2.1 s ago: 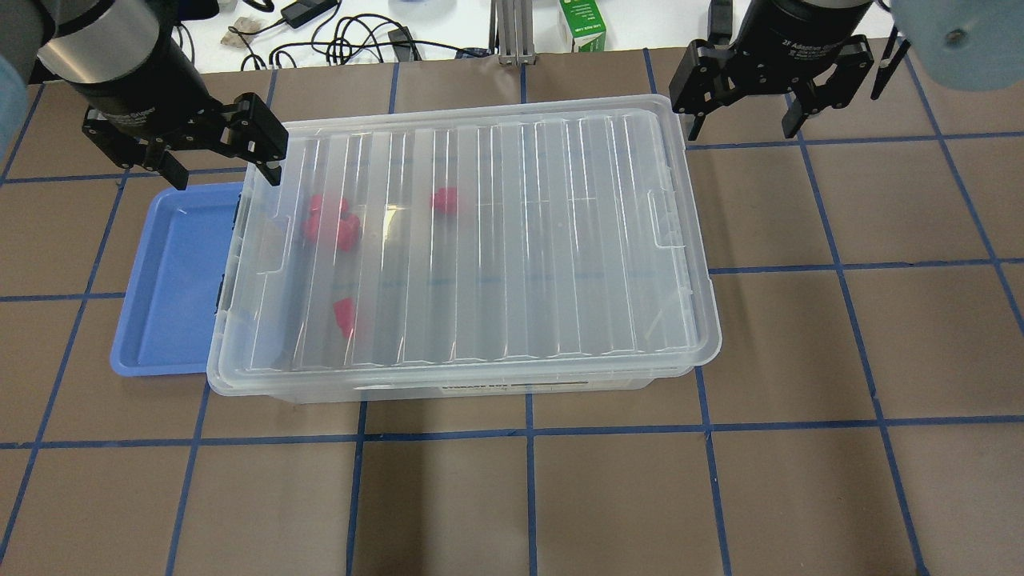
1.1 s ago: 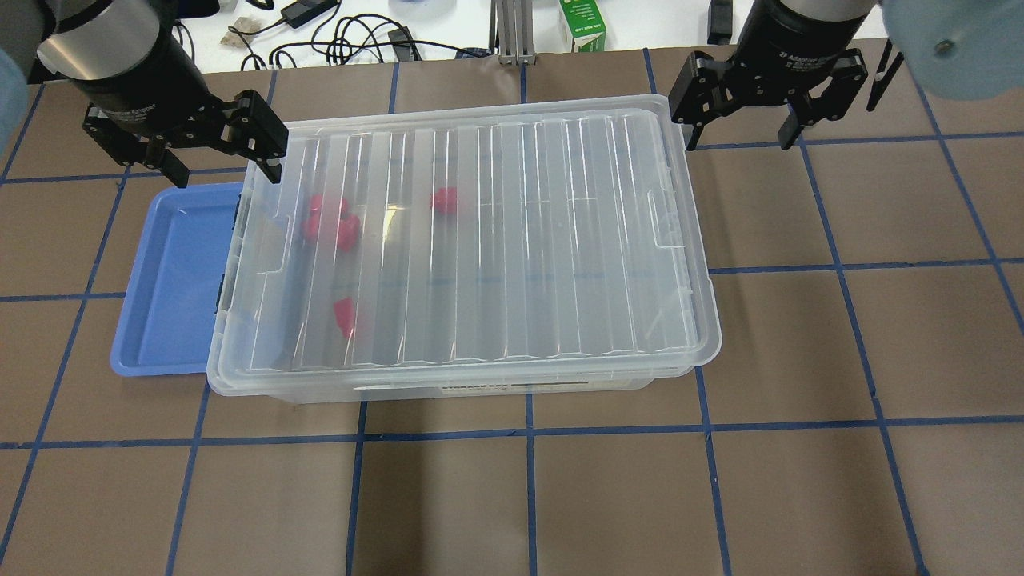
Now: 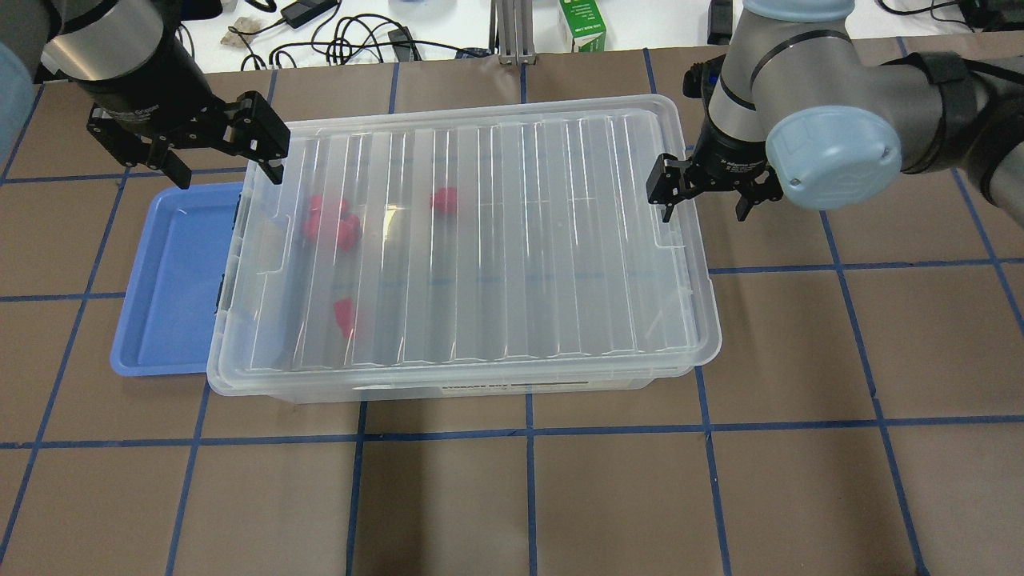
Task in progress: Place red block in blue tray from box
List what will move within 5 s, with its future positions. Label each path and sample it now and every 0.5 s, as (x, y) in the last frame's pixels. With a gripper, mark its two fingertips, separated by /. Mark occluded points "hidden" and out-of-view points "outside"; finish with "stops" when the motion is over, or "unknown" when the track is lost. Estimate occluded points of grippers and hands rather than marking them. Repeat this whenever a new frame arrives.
clear plastic box lid: (464, 243) (481, 242) (543, 239) (590, 236) (611, 235) (630, 234) stops
robot's left gripper: (192, 181)/(277, 176) (192, 180)/(277, 175) (192, 180)/(277, 175) (191, 187)/(275, 181) (217, 202)/(295, 193) (270, 236)/(338, 224) (290, 268)/(353, 258) (303, 286)/(363, 274) (311, 310)/(369, 295) (313, 317)/(370, 303) (321, 323)/(374, 308)
robot's right gripper: (671, 213)/(739, 213) (711, 215)/(781, 213) (770, 209)/(841, 206) (811, 207)/(883, 203) (840, 209)/(913, 208) (832, 182)/(905, 183) (790, 139)/(873, 142) (720, 150)/(809, 160) stops

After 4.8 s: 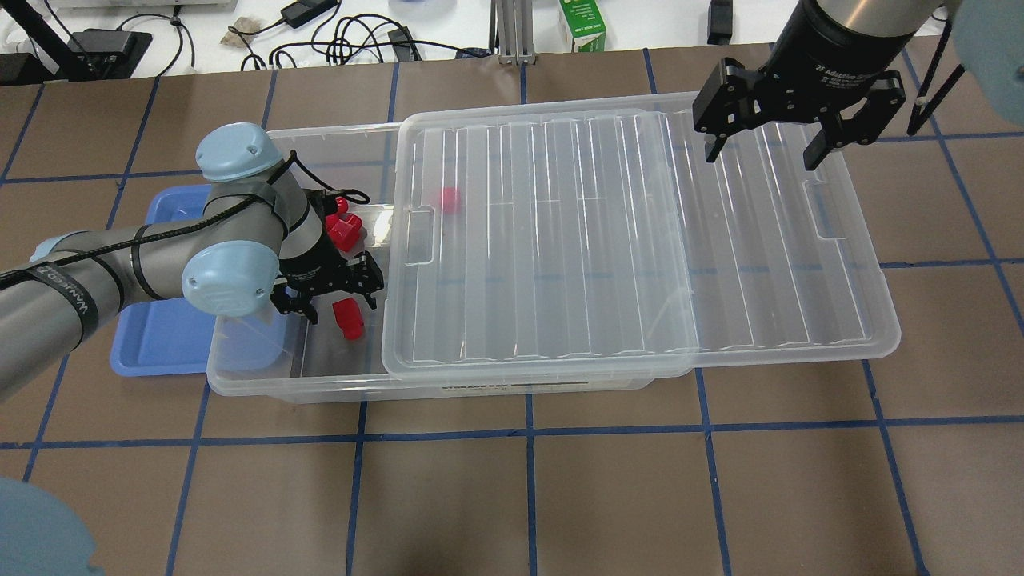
clear plastic box lid: (630, 234) (630, 234) (630, 234) (630, 234) (630, 234) (630, 234) (630, 234) (630, 234) (630, 234) (604, 234) (551, 236)
red block: (347, 318) (347, 318) (331, 295) (297, 243) (207, 208) (165, 231) (176, 249) (197, 265) stops
robot's left gripper: (317, 317)/(372, 303) (325, 328)/(374, 314) (334, 315)/(355, 309) (294, 250)/(318, 244) (208, 210)/(233, 208) (146, 229)/(167, 230) (177, 261)/(196, 261) (162, 260)/(203, 259) (117, 190)/(182, 191) (201, 141)/(278, 143) (235, 146)/(317, 146)
robot's right gripper: (713, 154)/(803, 162) (713, 151)/(803, 159) (713, 147)/(803, 155) (713, 147)/(803, 155) (711, 146)/(801, 155) (727, 146)/(817, 149) (853, 138)/(945, 131) (965, 168)/outside (917, 210)/(992, 208) (869, 222)/(943, 224) (813, 220)/(885, 220)

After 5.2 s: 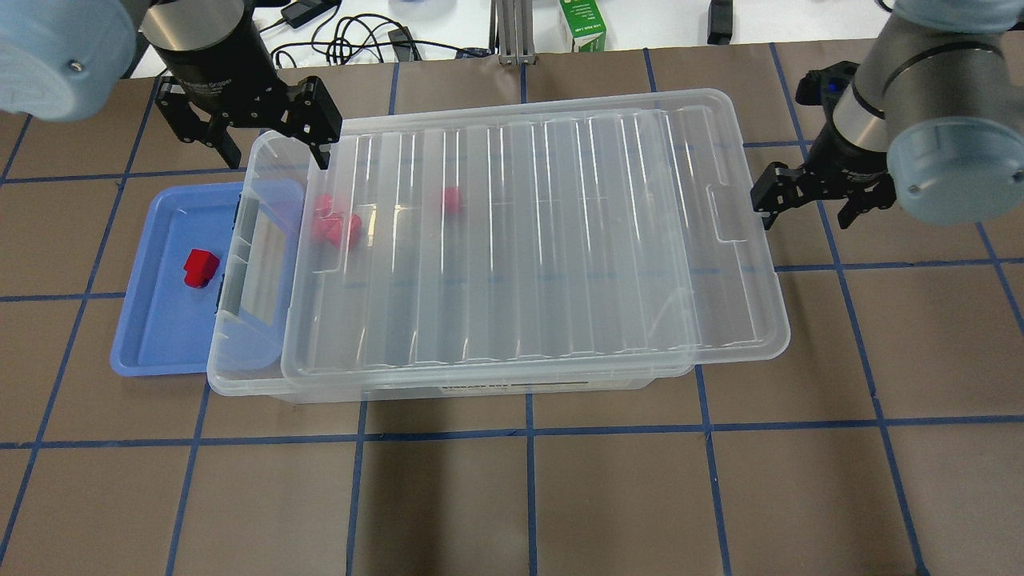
clear plastic box lid: (530, 237) (474, 243) stops
robot's left gripper: (240, 161)/(321, 160) (209, 164)/(293, 158) (188, 165)/(274, 158) (187, 164)/(273, 157) (189, 165)/(275, 157) (190, 166)/(276, 157) (190, 167)/(276, 159) (189, 167)/(275, 159) (189, 170)/(276, 162) (191, 172)/(277, 164) (188, 180)/(275, 172)
robot's right gripper: (771, 220)/(842, 221) (711, 219)/(781, 219) (715, 175)/(789, 175) (708, 142)/(795, 150) (708, 149)/(795, 155) stops

